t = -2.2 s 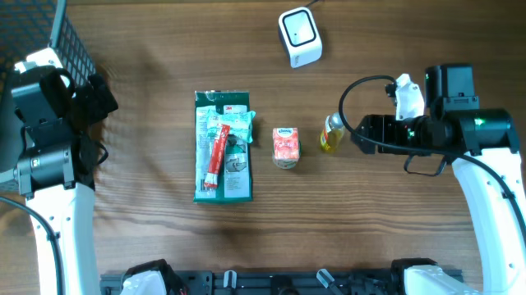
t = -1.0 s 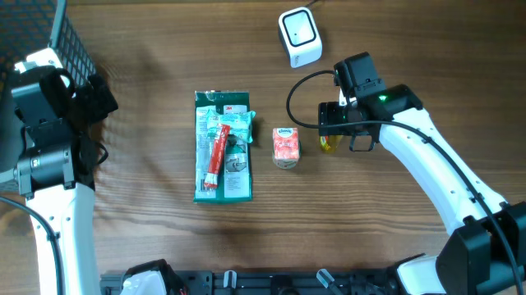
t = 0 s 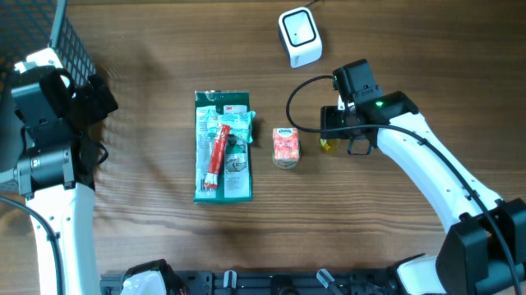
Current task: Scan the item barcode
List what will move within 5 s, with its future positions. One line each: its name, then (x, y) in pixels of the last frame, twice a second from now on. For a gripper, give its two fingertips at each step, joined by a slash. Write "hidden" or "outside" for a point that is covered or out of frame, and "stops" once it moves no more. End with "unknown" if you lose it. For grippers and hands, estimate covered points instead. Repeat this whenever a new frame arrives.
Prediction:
yellow bottle with silver cap: (332, 133) (334, 134) (350, 127) (328, 136) (339, 137) (361, 138) (369, 63) (320, 3) (320, 2) (362, 38) (404, 74)
robot's right gripper: (324, 125)/(349, 124) (330, 127)/(344, 127) (368, 119)/(378, 122) (354, 127)/(354, 126) (354, 128)/(354, 126) (374, 128)/(385, 131) (366, 35)/(383, 34) (299, 13)/(310, 4) (294, 9)/(305, 1) (289, 18)/(300, 11) (357, 34)/(374, 28)

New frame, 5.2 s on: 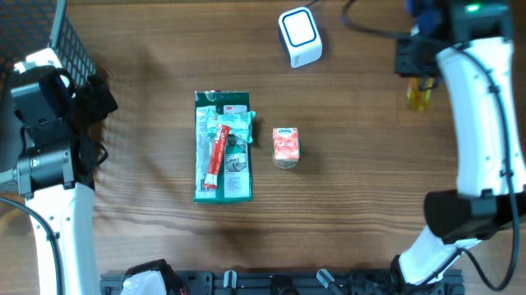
yellow bottle with silver cap: (421, 88) (429, 114) (429, 133) (420, 147) stops
robot's right gripper: (412, 68)/(430, 69) (434, 104)/(449, 109) (422, 136)/(435, 142) (410, 138)/(438, 151) (426, 109)/(453, 118) (353, 117)/(368, 116) (288, 140)/(301, 137) (282, 144)/(295, 143) (287, 143)/(300, 141) (293, 147)/(295, 146) (302, 128)/(302, 128)

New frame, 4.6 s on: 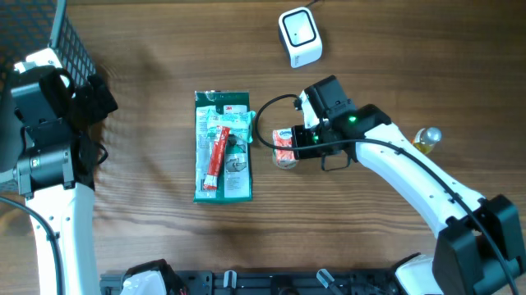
pink tissue pack: (284, 144) (293, 134) (297, 132) (298, 134) (315, 135) hidden hidden hidden hidden hidden hidden
robot's right gripper: (295, 147)/(295, 147) (302, 129)/(302, 128) (311, 133)/(311, 133) (310, 134)/(310, 134) (324, 135)/(325, 135) (351, 55)/(352, 55) (319, 43)/(320, 43) (317, 21)/(318, 21) (311, 27)/(312, 27) (325, 32)/(326, 32) (380, 69)/(381, 69)

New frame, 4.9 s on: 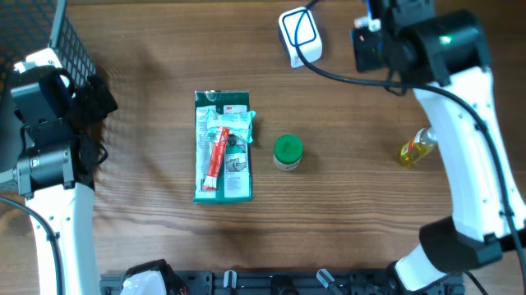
pink tissue pack: hidden hidden (358, 153) (361, 154) (361, 154) (383, 156) stops
robot's right gripper: (378, 46)/(378, 46) (365, 127)/(365, 127) (361, 141)/(383, 139) (326, 137)/(356, 138) (312, 148)/(340, 150) (348, 153)/(378, 157) (300, 113)/(329, 125) (269, 138)/(301, 148) (272, 145)/(303, 155) (277, 155)/(303, 151) (275, 164)/(310, 147)

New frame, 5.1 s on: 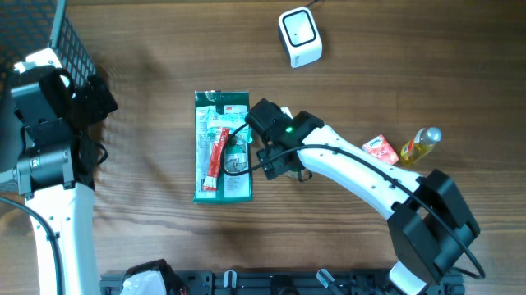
small jar with green lid: (293, 160) (294, 160) (294, 160) (294, 160) (294, 160) (294, 160) (302, 161) (310, 161) (318, 164) stops
robot's right gripper: (274, 163)/(310, 147) (270, 155)/(308, 146) (270, 147)/(308, 145) (269, 142)/(308, 143) (272, 147)/(310, 148) (274, 147)/(312, 149) (282, 156)/(320, 156) (299, 158)/(338, 156) (305, 164)/(334, 159) (299, 167)/(336, 158) (299, 167)/(335, 159)

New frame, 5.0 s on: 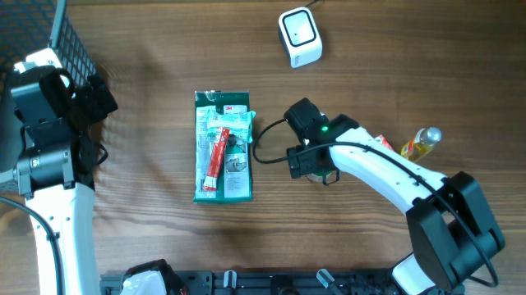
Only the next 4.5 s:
small jar with green lid: (320, 165) (320, 165) (318, 165) (318, 165) (309, 164) (304, 164) (303, 164) (315, 161) (321, 154) (319, 129)
robot's right gripper: (299, 167)/(335, 159) (302, 169)/(332, 163) (302, 169)/(330, 164) (301, 169)/(329, 164) (301, 149)/(320, 157) (290, 153)/(305, 169) (290, 152)/(304, 170) (304, 152)/(322, 167) (311, 146)/(333, 151) (302, 147)/(325, 143)

